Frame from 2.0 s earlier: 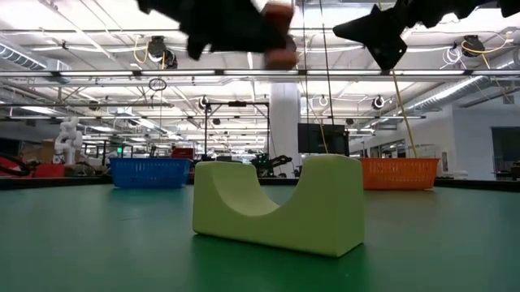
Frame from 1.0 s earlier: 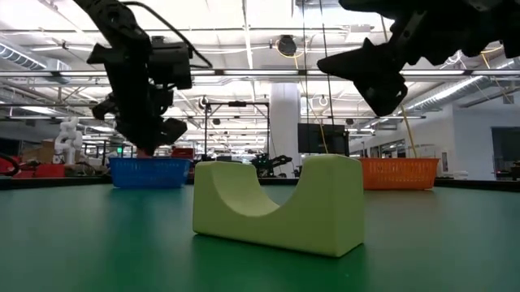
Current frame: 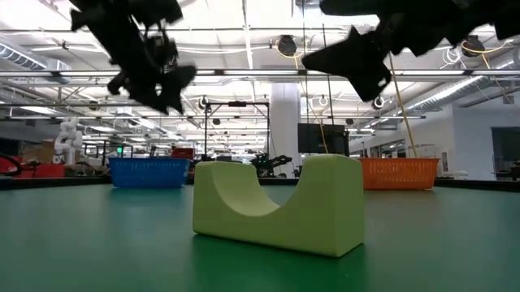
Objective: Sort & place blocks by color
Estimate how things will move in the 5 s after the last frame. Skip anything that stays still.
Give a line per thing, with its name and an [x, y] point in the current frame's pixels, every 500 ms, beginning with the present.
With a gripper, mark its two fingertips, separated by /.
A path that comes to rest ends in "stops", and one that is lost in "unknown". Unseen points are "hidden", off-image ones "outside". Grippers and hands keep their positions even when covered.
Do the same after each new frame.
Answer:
green arch block: [279, 206] [283, 209] [287, 213] [291, 216] [309, 182] [336, 62] [497, 37] hidden hidden hidden hidden
robot's left gripper: [169, 118]/[182, 118] [196, 51]/[204, 36] outside outside outside [176, 20]/outside [188, 50]/[189, 29] [202, 52]/[207, 31] [203, 53]/[208, 32] [207, 48]/[213, 25] [170, 37]/[174, 22]
robot's right gripper: [323, 16]/[308, 65] [351, 61]/[317, 95] [336, 105]/[270, 142] [297, 234]/[260, 226] [265, 189]/[258, 190] outside outside outside outside outside [467, 44]/[438, 67]

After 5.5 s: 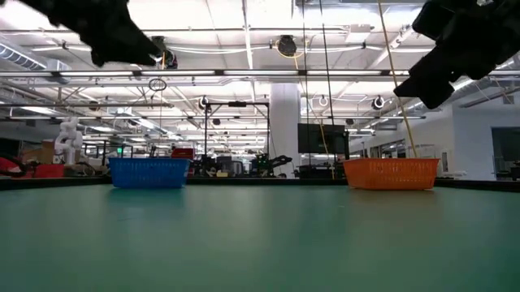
robot's left gripper: [157, 61]/[160, 51] [164, 78]/[158, 63] [159, 90]/[152, 76] stops
robot's right gripper: [410, 77]/[398, 94] [404, 77]/[392, 92] [404, 96]/[393, 108] [402, 99]/[392, 111] stops

